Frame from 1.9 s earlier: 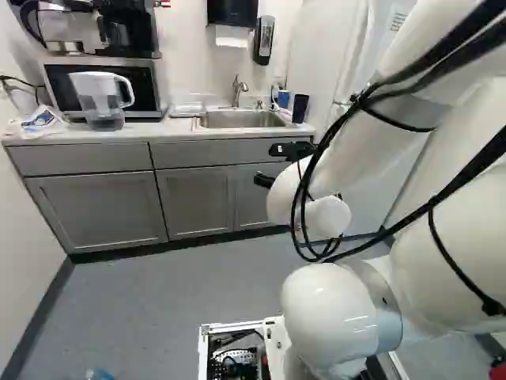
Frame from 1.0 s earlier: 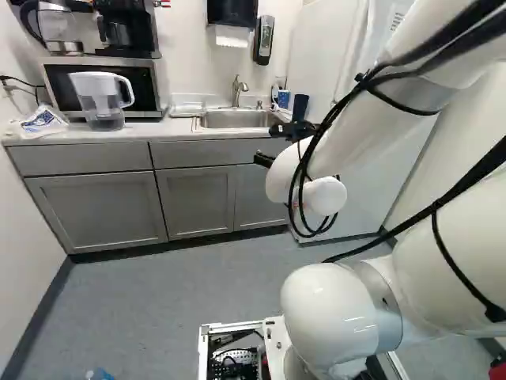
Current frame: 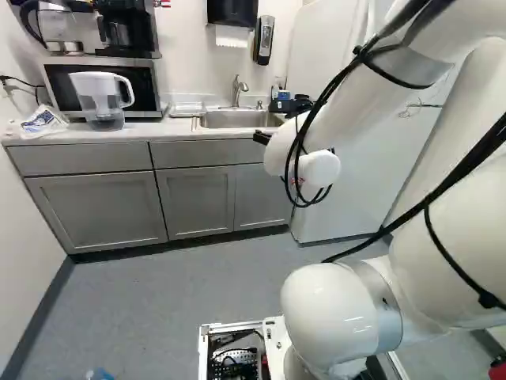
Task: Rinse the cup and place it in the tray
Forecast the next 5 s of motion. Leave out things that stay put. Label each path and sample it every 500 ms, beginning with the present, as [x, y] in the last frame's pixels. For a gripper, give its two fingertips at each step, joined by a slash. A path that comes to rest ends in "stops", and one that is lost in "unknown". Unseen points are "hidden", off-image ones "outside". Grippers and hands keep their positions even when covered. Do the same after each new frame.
black robot gripper: [258, 131]/[293, 131] [257, 123]/[292, 123] [257, 116]/[292, 115] [256, 108]/[291, 108] [256, 101]/[291, 101] [256, 95]/[291, 95] [256, 88]/[291, 88] [256, 81]/[291, 81] [256, 75]/[291, 76] stops

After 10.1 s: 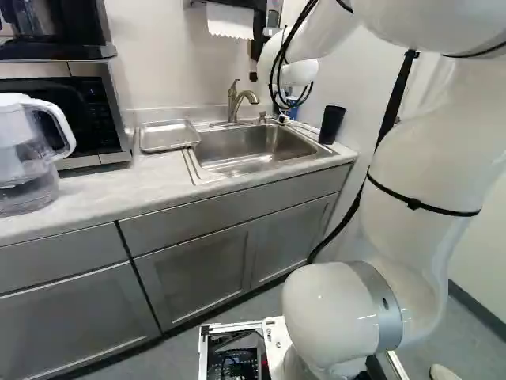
black robot gripper: [252, 76]/[283, 77] [248, 78]/[278, 79] [244, 80]/[273, 80] [239, 80]/[268, 80] [234, 79]/[263, 79] [233, 79]/[261, 79] [233, 78]/[262, 78] [233, 77]/[263, 77] [234, 78]/[264, 78] [234, 80]/[266, 80] [235, 82]/[267, 82]

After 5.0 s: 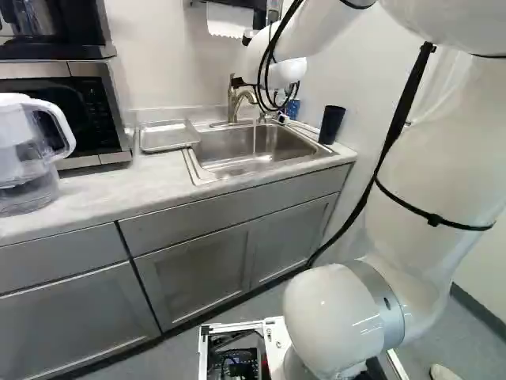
black robot gripper: [235, 82]/[267, 82] [235, 84]/[269, 84] [235, 84]/[270, 84] [236, 82]/[271, 82] [238, 81]/[274, 82] [240, 82]/[275, 84] [238, 92]/[273, 95] [236, 100]/[271, 104] [236, 99]/[270, 104] stops

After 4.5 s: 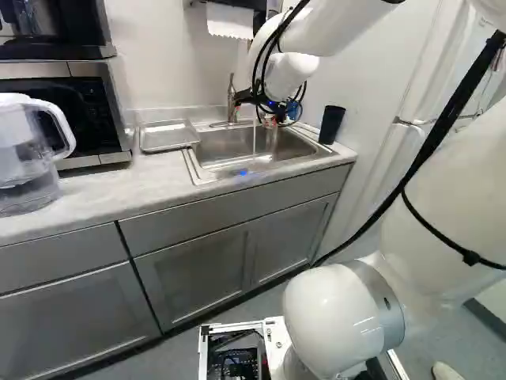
black robot gripper: [236, 98]/[270, 106] [237, 97]/[271, 108] [237, 96]/[272, 110] [238, 95]/[272, 112] [238, 94]/[272, 114] [239, 92]/[273, 115] [241, 91]/[273, 117] [245, 89]/[274, 120] [253, 87]/[279, 121] [262, 86]/[286, 122] [271, 85]/[293, 122]

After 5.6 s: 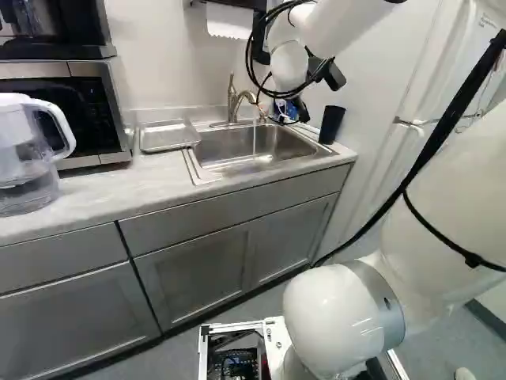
black robot gripper: [289, 84]/[307, 120] [307, 81]/[322, 112] [312, 80]/[327, 108] [317, 79]/[332, 104] [322, 78]/[337, 101] [322, 88]/[337, 110] [321, 98]/[338, 120] [322, 102]/[339, 123] [324, 103]/[341, 123] [325, 104]/[343, 122] [327, 106]/[345, 122]

